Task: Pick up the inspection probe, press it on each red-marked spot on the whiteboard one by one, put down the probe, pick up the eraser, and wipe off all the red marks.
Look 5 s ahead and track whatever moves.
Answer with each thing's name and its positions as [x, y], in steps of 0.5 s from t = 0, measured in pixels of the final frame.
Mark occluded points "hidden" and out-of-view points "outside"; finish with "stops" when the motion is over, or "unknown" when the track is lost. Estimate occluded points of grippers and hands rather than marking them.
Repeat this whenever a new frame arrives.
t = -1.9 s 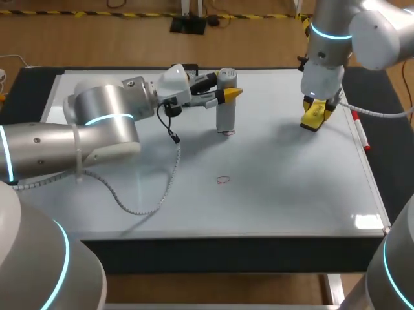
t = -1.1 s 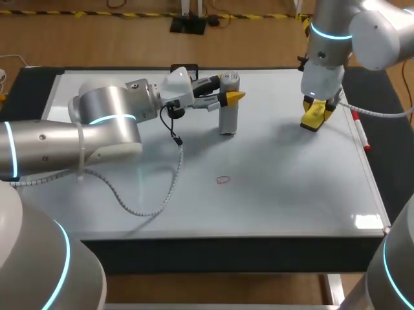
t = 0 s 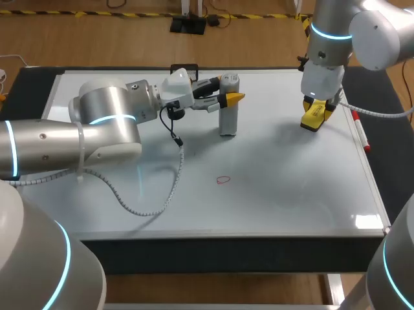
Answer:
grey cylindrical inspection probe: [229, 105] [217, 99] [186, 101] [149, 106] [119, 113] [107, 119] stops
yellow whiteboard eraser: [315, 114] [315, 114] [315, 114] [315, 114] [315, 114] [304, 116] [275, 122] [239, 127] [216, 128] [217, 128] [223, 128]
robot's left gripper: [235, 86] [223, 81] [190, 82] [151, 86] [116, 94] [107, 99] stops
robot's right gripper: [318, 114] [318, 114] [318, 114] [318, 114] [318, 114] [317, 114] [280, 119] [238, 126] [213, 127] [214, 126] [224, 127]

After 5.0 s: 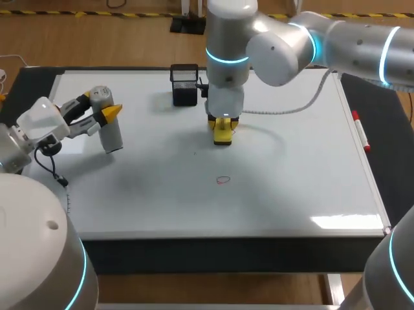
yellow whiteboard eraser: [223, 128] [235, 128] [242, 126] [235, 122] [217, 122] [214, 128] [220, 128] [231, 127] [249, 121] [272, 114] [298, 112]
robot's right gripper: [224, 127] [236, 127] [244, 126] [236, 115] [214, 122] [214, 126] [218, 127] [230, 126] [245, 123] [274, 111] [299, 111]

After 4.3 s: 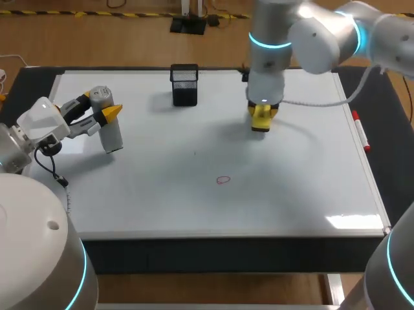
grey cylindrical inspection probe: [106, 119] [106, 119] [106, 119] [112, 120] [139, 127] [176, 136] [202, 145] [221, 154] [224, 156] stops
yellow whiteboard eraser: [262, 115] [287, 113] [299, 112] stops
robot's left gripper: [107, 99] [107, 99] [107, 99] [107, 99] [139, 106] [181, 117] [213, 130] [228, 138] [231, 140] stops
robot's right gripper: [262, 114] [292, 110] [301, 111] stops

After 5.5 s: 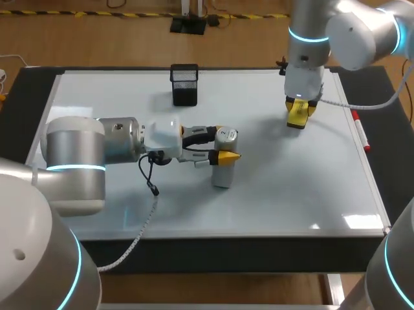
grey cylindrical inspection probe: [224, 157] [208, 146] [184, 139] [154, 136] [144, 137] [135, 139] [129, 139] stops
yellow whiteboard eraser: [299, 112] [299, 112] [299, 112] [298, 113] [291, 116] [285, 118] [270, 130] [245, 149] [227, 165] [220, 171] [212, 177]
robot's left gripper: [233, 143] [224, 132] [191, 121] [153, 118] [131, 120] stops
robot's right gripper: [301, 111] [301, 111] [301, 111] [301, 111] [301, 111] [298, 110] [271, 129] [245, 148] [225, 165] [212, 175] [209, 177]

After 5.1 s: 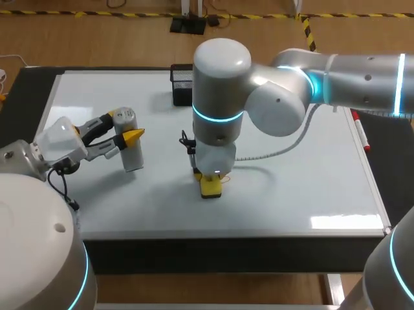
yellow whiteboard eraser: [211, 178] [220, 176] [237, 172] [245, 168] [252, 159] [255, 150] [249, 130] [242, 113] [240, 108] stops
robot's right gripper: [210, 178] [220, 174] [238, 172] [247, 163] [256, 153] [255, 151] [250, 127] [242, 110] [240, 105] stops

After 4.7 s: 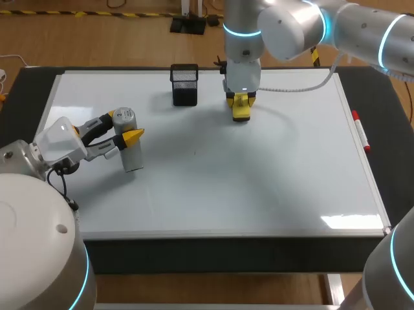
grey cylindrical inspection probe: [129, 139] [129, 139] [129, 139] [129, 139] [129, 139] [129, 139] [129, 139] [129, 139] [131, 121] [134, 89] [145, 59]
robot's left gripper: [130, 120] [130, 120] [130, 120] [130, 120] [130, 120] [130, 120] [130, 120] [130, 120] [131, 111] [136, 70] [148, 39]
robot's right gripper: [241, 104] [242, 104] [247, 101] [266, 96] [284, 94] [306, 89] [311, 90] stops

